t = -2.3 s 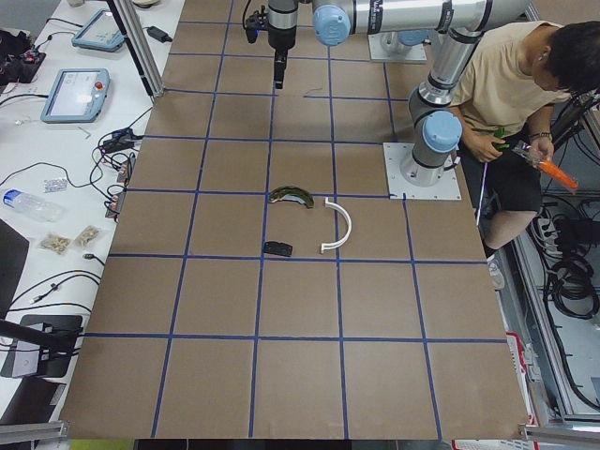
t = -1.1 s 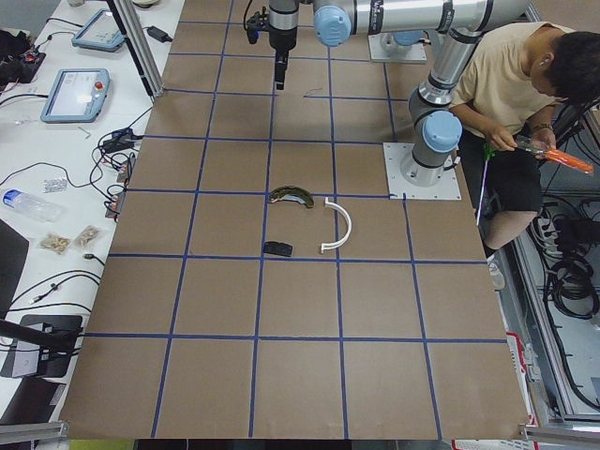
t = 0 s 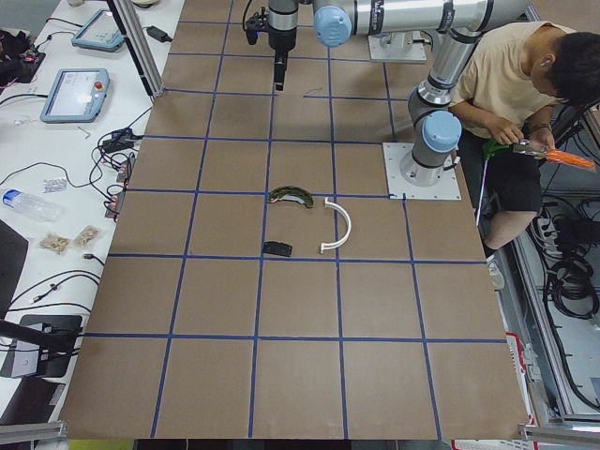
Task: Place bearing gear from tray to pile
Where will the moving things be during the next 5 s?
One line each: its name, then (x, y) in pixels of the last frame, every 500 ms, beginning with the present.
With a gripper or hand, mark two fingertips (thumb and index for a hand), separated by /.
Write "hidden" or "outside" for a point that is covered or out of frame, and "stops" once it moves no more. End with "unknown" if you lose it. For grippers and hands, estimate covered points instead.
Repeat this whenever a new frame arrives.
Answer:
hand on the right: (532, 145)/(538, 157) (530, 144)/(537, 155) (530, 143)/(535, 154) (530, 143)/(533, 154) (530, 140)/(529, 150) stops
robot's right gripper: outside outside outside outside outside outside outside outside (263, 26)/(263, 24) (279, 72)/(278, 70) (288, 98)/(288, 95)

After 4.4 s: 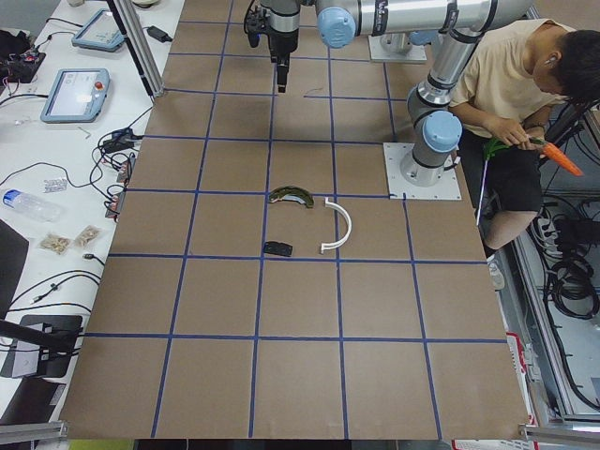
small black bearing gear: hidden (287, 93) (287, 97) (286, 101) (286, 104) (286, 104) (286, 104) (286, 104) (284, 102) (281, 100) (264, 108)
hand on the left: (529, 139)/(523, 143) (527, 139)/(522, 143) (525, 139)/(520, 143) (523, 139)/(519, 143) (522, 137)/(518, 141) (523, 134)/(518, 139) (523, 132)/(518, 136) (521, 141)/(516, 146) (516, 142)/(512, 147) (509, 137)/(506, 143) (509, 140)/(504, 147)
hand on the right: (532, 139)/(528, 148) (531, 140)/(528, 150) (529, 142)/(528, 151) (527, 144)/(529, 153) (524, 144)/(528, 153) (527, 146)/(531, 156) (530, 149)/(534, 158) (527, 149)/(531, 159) (527, 150)/(531, 161) stops
robot's left gripper: (282, 93)/(284, 75) (282, 93)/(284, 75) (282, 93)/(284, 74) (280, 98)/(281, 79) (280, 97)/(279, 80) (284, 103)/(282, 87) (288, 108)/(285, 93) (288, 110)/(286, 99) (288, 108)/(287, 104) (281, 102)/(280, 100) (262, 112)/(262, 109)
robot's right gripper: (274, 63)/(274, 60) (287, 95)/(287, 93) (286, 97)/(283, 89) (266, 48)/(261, 35) outside outside outside outside outside stops

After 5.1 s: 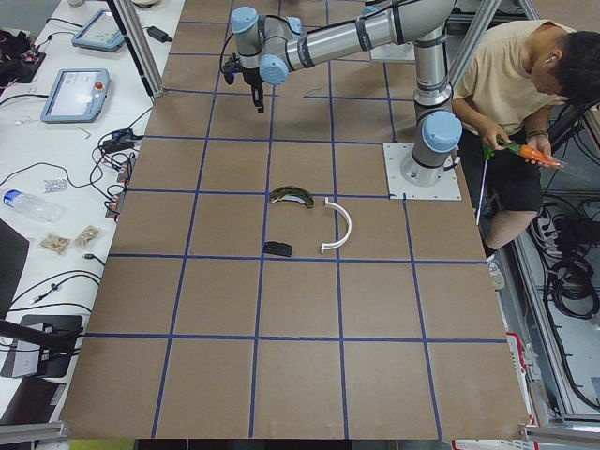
small black bearing gear: (261, 110) (267, 144) (274, 179) (280, 213) hidden hidden hidden (292, 206) stops
small black bearing gear: hidden hidden hidden (270, 65) (279, 81) (287, 98) hidden hidden hidden hidden (285, 106)
hand on the left: (509, 141)/(503, 148) (502, 140)/(497, 147) (495, 139)/(491, 146) (488, 138)/(485, 145) (503, 137)/(500, 145) (518, 137)/(515, 144) (520, 137)/(515, 146) (523, 137)/(516, 147) (521, 141)/(515, 151) (518, 147)/(514, 156) (512, 152)/(509, 161)
hand on the right: (528, 149)/(533, 163) (529, 152)/(535, 167) (530, 155)/(537, 171) (531, 157)/(539, 175) (533, 150)/(537, 168) (534, 143)/(535, 161) (534, 142)/(534, 158) (534, 140)/(532, 154) (533, 141)/(528, 155) (531, 143)/(524, 157) (530, 146)/(522, 160)
robot's left gripper: (260, 116)/(260, 114) (257, 158)/(257, 155) (271, 193)/(271, 190) (286, 214)/(286, 210) (291, 213)/(291, 210) (292, 211)/(293, 208) (286, 215)/(287, 196) (266, 172)/(268, 151) (267, 124)/(267, 106) (274, 110)/(273, 93) (282, 107)/(281, 92)
robot's right gripper: outside outside (269, 19)/(268, 16) (270, 64)/(270, 60) (287, 94)/(287, 90) (289, 98)/(289, 94) (272, 86)/(271, 73) (258, 38)/(258, 25) outside outside outside

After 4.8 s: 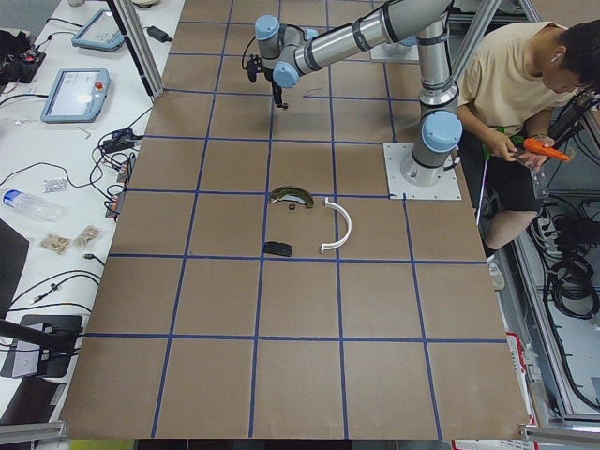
small black bearing gear: (285, 106) (285, 106) (284, 106) (282, 104) (280, 103) (273, 129) (265, 159) (257, 189) (269, 211) (279, 222) (285, 223)
hand on the left: (517, 150)/(514, 159) (505, 156)/(502, 164) (498, 176)/(494, 184) (497, 221)/(495, 232) (496, 267)/(495, 279) (502, 237)/(499, 249) (509, 197)/(504, 209) (516, 157)/(509, 169) (513, 141)/(509, 153) (511, 135)/(508, 146) (510, 136)/(507, 147)
hand on the right: (530, 144)/(521, 158) (530, 149)/(524, 163) (527, 157)/(522, 169) (517, 169)/(512, 178) (507, 180)/(503, 187) (513, 175)/(507, 183) (521, 167)/(514, 176) (529, 159)/(520, 170) (540, 143)/(532, 154) (546, 135)/(539, 145) (547, 137)/(540, 147)
robot's left gripper: (280, 107)/(278, 91) (284, 109)/(283, 95) (284, 111)/(283, 100) (284, 111)/(284, 103) (279, 106)/(279, 102) (261, 111)/(261, 107) (253, 148)/(254, 142) (267, 193)/(269, 187) (280, 215)/(281, 209) (286, 223)/(288, 217) (291, 225)/(292, 219)

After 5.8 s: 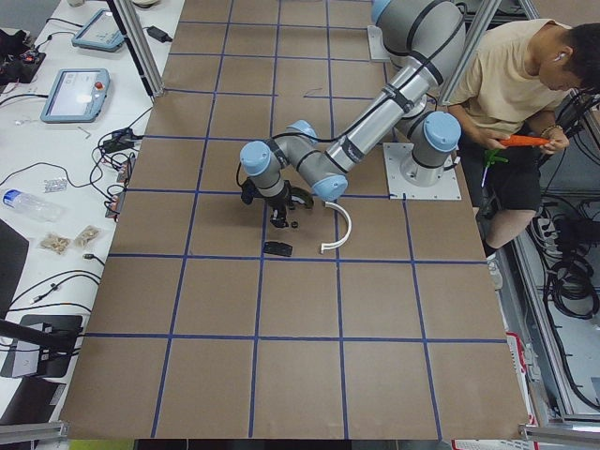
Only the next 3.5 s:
hand on the left: (509, 138)/(505, 147) (513, 141)/(511, 151) (519, 141)/(517, 150) (527, 135)/(525, 144) (531, 133)/(527, 140) (527, 135)/(523, 142) (523, 137)/(519, 144) (520, 139)/(517, 145)
hand on the right: (547, 140)/(542, 149) (538, 136)/(532, 147) (532, 134)/(525, 146) (532, 135)/(526, 146) (531, 135)/(525, 146) (529, 135)/(524, 146) stops
robot's left gripper: (286, 224)/(290, 206) (266, 179)/(270, 157) (260, 112)/(264, 93) (273, 90)/(275, 70) (286, 88)/(288, 68) (292, 87)/(294, 67) stops

